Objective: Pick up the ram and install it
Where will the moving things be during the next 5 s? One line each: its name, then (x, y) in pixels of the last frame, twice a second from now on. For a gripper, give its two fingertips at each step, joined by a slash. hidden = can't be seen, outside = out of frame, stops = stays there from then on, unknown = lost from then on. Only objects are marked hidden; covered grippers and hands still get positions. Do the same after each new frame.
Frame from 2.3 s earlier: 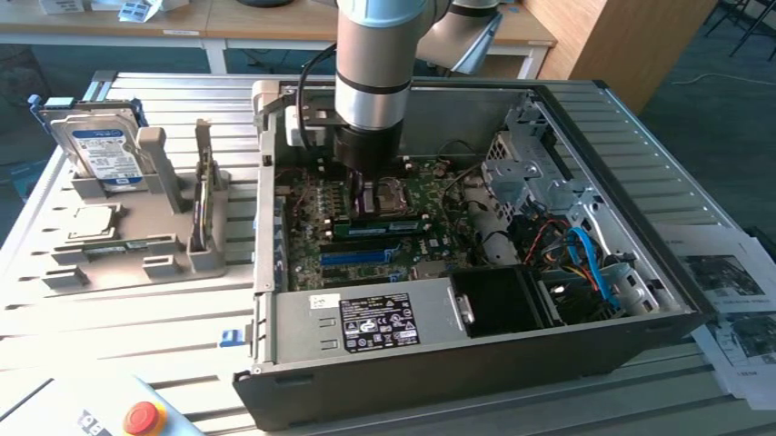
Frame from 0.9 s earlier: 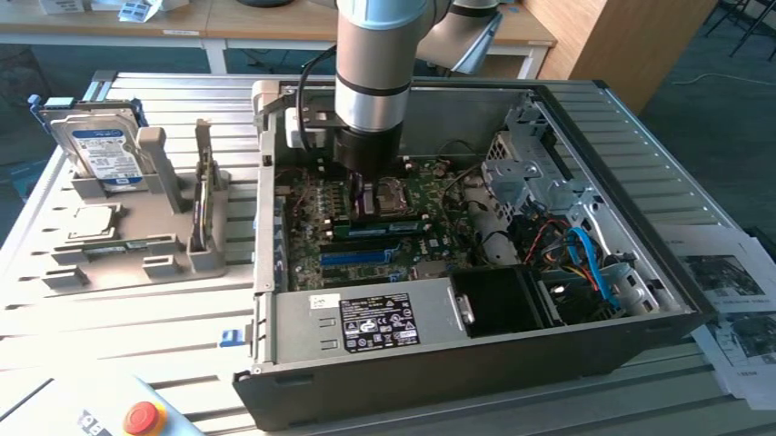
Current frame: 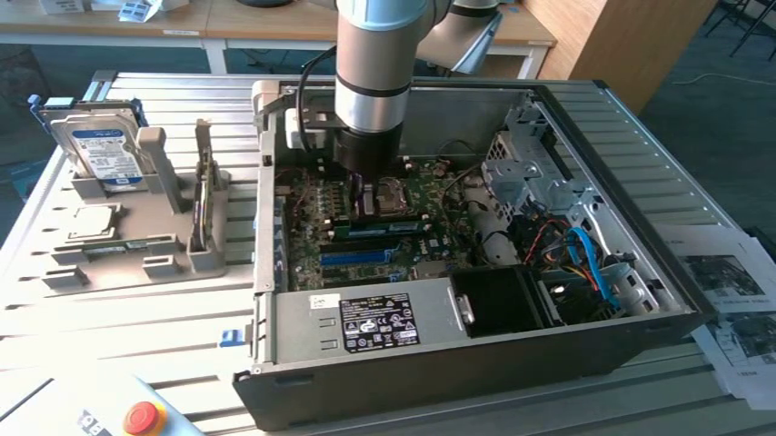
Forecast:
gripper: (358, 226)/(358, 226) (358, 226)/(358, 226) (358, 221)/(358, 221) (359, 216)/(359, 216) (359, 210)/(359, 211) (360, 204)/(360, 205) (361, 198)/(361, 198) (361, 192)/(361, 192) (362, 187)/(362, 187) (362, 182)/(362, 183) (363, 178)/(363, 178)

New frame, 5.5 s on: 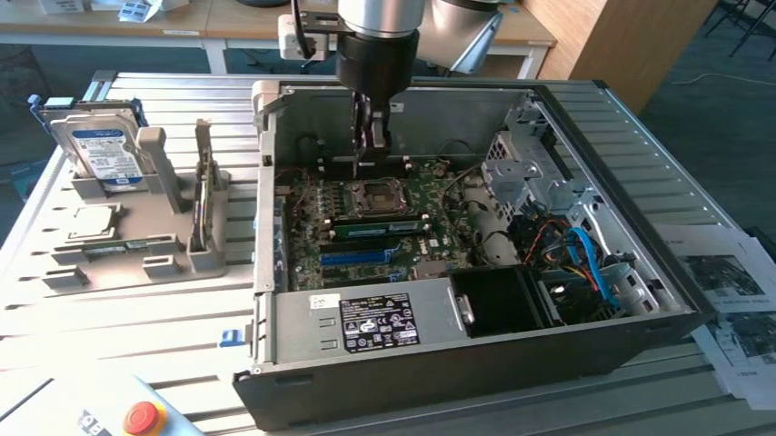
gripper: (363, 175)/(363, 175) (363, 174)/(363, 175) (370, 174)/(370, 174) (381, 174)/(381, 174) (391, 173)/(391, 174) (398, 173)/(398, 173) stops

